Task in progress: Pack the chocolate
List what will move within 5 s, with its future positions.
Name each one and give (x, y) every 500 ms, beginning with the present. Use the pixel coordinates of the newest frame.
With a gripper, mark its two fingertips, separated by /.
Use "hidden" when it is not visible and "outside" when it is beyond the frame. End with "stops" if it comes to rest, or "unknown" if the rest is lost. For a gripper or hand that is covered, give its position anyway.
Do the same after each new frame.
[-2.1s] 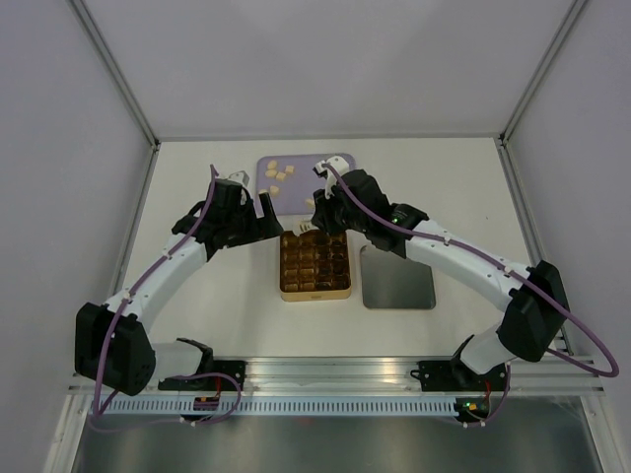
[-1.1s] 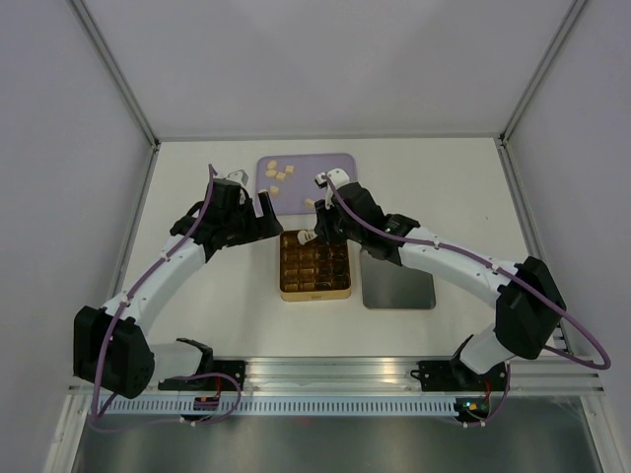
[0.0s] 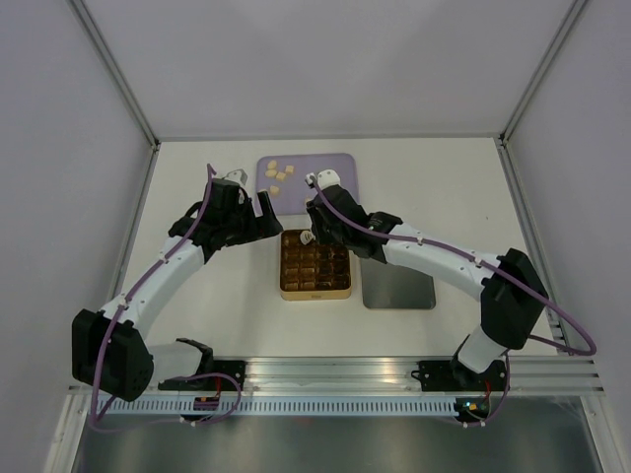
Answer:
white tongs: (312, 235) (312, 235) (311, 234) (311, 234) (311, 234) (311, 233) (311, 233) (305, 221) (292, 199) (283, 191) (276, 189)
robot's right gripper: (314, 229)/(321, 226) (315, 230)/(322, 227) (313, 229)/(320, 226) (313, 230)/(320, 227) (313, 230)/(320, 227) (313, 230)/(321, 227) (312, 229)/(321, 226) (306, 218)/(313, 215) (287, 188)/(294, 185) (283, 187)/(291, 183) (278, 184)/(287, 180)

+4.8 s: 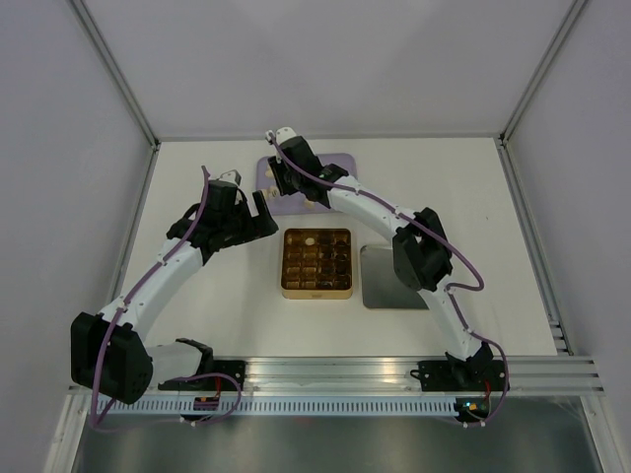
white tongs: (277, 189) (274, 189) (274, 186) (276, 186) (284, 186) (302, 198) (308, 224) (310, 238) (313, 247) stops
white chocolate piece: (274, 189) (274, 189) (273, 189) (272, 188) (279, 187) (293, 198) (298, 225) (300, 241) (304, 251) stops
robot's right gripper: (278, 184)/(286, 180) (277, 184)/(286, 180) (276, 182)/(285, 178) (277, 182)/(284, 179) (284, 178)/(290, 175) (307, 193)/(314, 189) (310, 216)/(317, 212) (312, 237)/(319, 232) (315, 242)/(322, 238) stops

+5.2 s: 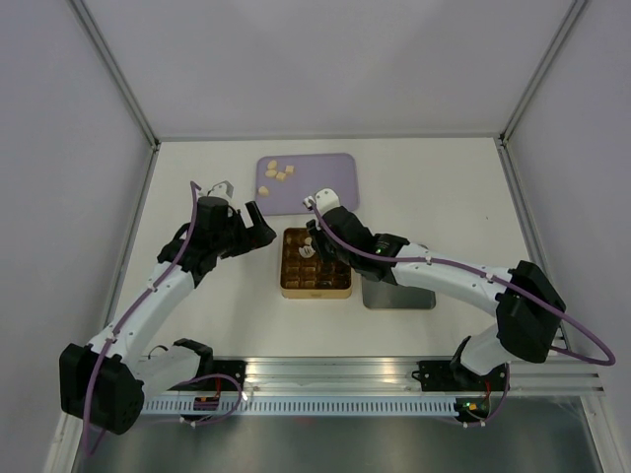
white tongs: (312, 248) (310, 247) (310, 247) (310, 248) (303, 241) (285, 221) (273, 205) (270, 199) (266, 191) (267, 190) (275, 193)
robot's right gripper: (313, 244)/(320, 240) (313, 246)/(320, 242) (313, 246)/(320, 242) (311, 246)/(321, 241) (310, 244)/(319, 239) (289, 210)/(297, 205) (273, 192)/(280, 188) (268, 192)/(275, 188) (267, 191)/(276, 186) (270, 191)/(277, 187) (277, 190)/(284, 187)

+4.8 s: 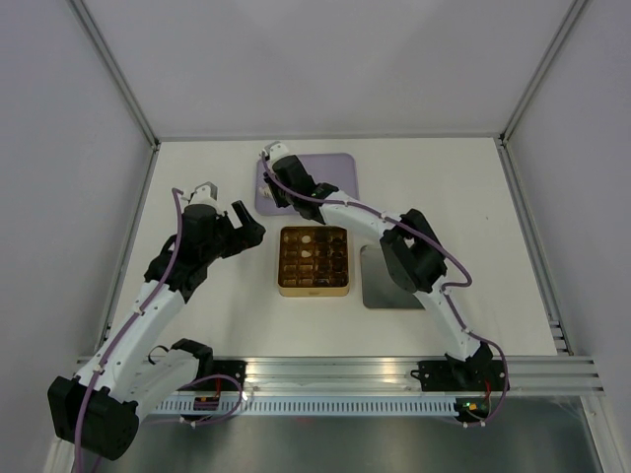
white tongs: (270, 192) (286, 194) (303, 226) (308, 254) (310, 262) (309, 261) (307, 259) (307, 258) (309, 259) (310, 251) (315, 212)
white chocolate piece: (262, 191) (277, 193) (291, 226) (296, 257) (299, 265) (299, 264) stops
robot's left gripper: (233, 239)/(262, 228) (234, 239)/(263, 228) (236, 240)/(265, 229) (238, 241)/(267, 230) (239, 242)/(267, 231) (239, 243)/(268, 232) (239, 243)/(268, 232) (239, 243)/(268, 232) (239, 242)/(268, 232) (240, 243)/(269, 232) (260, 256)/(278, 248)
robot's right gripper: (275, 193)/(281, 189) (285, 183)/(292, 180) (311, 220)/(317, 216) (313, 252)/(319, 247) (313, 256)/(320, 251) (312, 256)/(319, 252) (312, 258)/(318, 253) (314, 263)/(320, 258) (316, 262)/(321, 258) (316, 256)/(321, 253) (320, 213)/(325, 210)

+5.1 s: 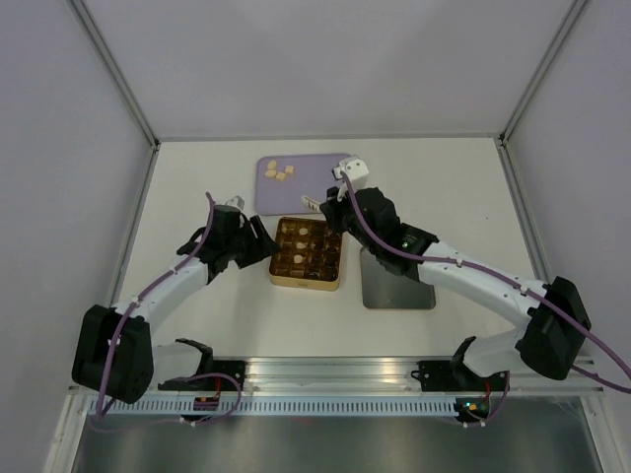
white tongs: (315, 205) (315, 199) (315, 193) (318, 189) (323, 187) (311, 178) (299, 174) (296, 174) (295, 174) (302, 182) (307, 189)
robot's left gripper: (262, 256)/(279, 249) (270, 264)/(281, 259) (271, 280)/(286, 273) (267, 267)/(288, 258) (267, 264)/(287, 255) (270, 263)/(287, 255) (275, 250)/(291, 243) (273, 246)/(291, 239) (270, 244)/(288, 236) stops
robot's right gripper: (322, 205)/(327, 203) (319, 183)/(323, 181) (318, 182)/(323, 181) (321, 195)/(326, 193) (325, 185)/(329, 183) (314, 167)/(318, 165) (301, 171)/(305, 169) (299, 173)/(306, 168) (297, 174)/(304, 169) (299, 170)/(305, 167) (299, 183)/(316, 175)

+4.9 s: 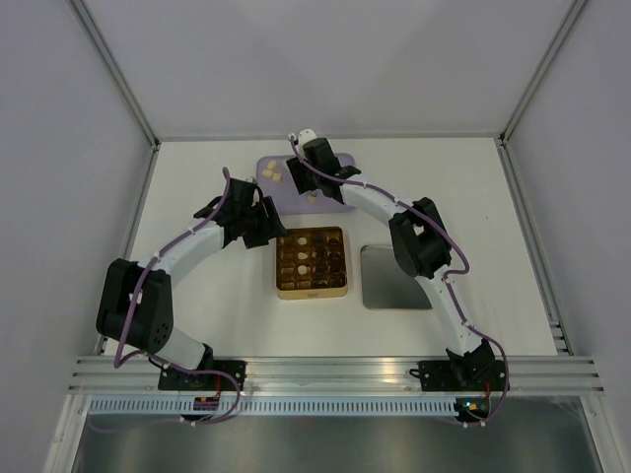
white tongs: (308, 189) (306, 185) (305, 181) (303, 177) (302, 173) (304, 166) (311, 196) (311, 243) (309, 267) (312, 266) (317, 265)
square white chocolate: hidden hidden hidden hidden (296, 164) (297, 159) (300, 190) (295, 238) (289, 263) (293, 262) (298, 262)
robot's left gripper: (268, 242)/(287, 234) (268, 242)/(287, 234) (267, 242)/(286, 234) (267, 240)/(286, 233) (266, 237)/(285, 229) (265, 237)/(285, 230) (262, 240)/(282, 232) (256, 255)/(276, 248) (255, 258)/(275, 250) stops
robot's right gripper: (298, 183)/(315, 174) (298, 182)/(315, 173) (300, 191)/(317, 182) (303, 188)/(315, 183) (310, 186)/(316, 183) (313, 175)/(319, 173) (322, 205)/(329, 202) (326, 269)/(331, 264) (326, 280)/(330, 274) (328, 277)/(332, 271) (333, 276)/(337, 270)

